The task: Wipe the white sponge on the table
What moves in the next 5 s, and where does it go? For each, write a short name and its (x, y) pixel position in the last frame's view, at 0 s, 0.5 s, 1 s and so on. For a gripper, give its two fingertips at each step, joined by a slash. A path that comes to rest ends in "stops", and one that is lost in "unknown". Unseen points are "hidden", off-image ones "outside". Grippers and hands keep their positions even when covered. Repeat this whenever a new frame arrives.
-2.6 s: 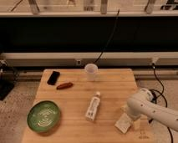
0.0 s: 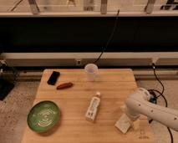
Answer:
white sponge: (124, 123) (124, 123) (124, 123) (124, 123) (124, 123) (124, 123) (124, 123) (124, 123) (125, 122) (124, 120) (122, 119)
robot's right gripper: (134, 129)/(122, 112) (134, 129)/(122, 112) (134, 130)/(121, 112) (134, 129)/(121, 112) (134, 129)/(121, 112) (134, 130)/(121, 112) (133, 129)/(122, 114) (129, 124)/(126, 119) (130, 119)/(129, 117) (128, 114)/(128, 113) (125, 115)/(125, 114)

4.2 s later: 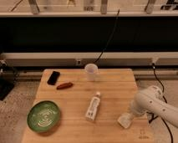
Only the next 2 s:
white sponge: (126, 120) (123, 120) (121, 119) (120, 117) (119, 117)
robot's right gripper: (130, 116)/(129, 115) (127, 116)/(126, 115) (125, 115)/(124, 113) (123, 113)/(123, 112) (123, 112)/(122, 111)

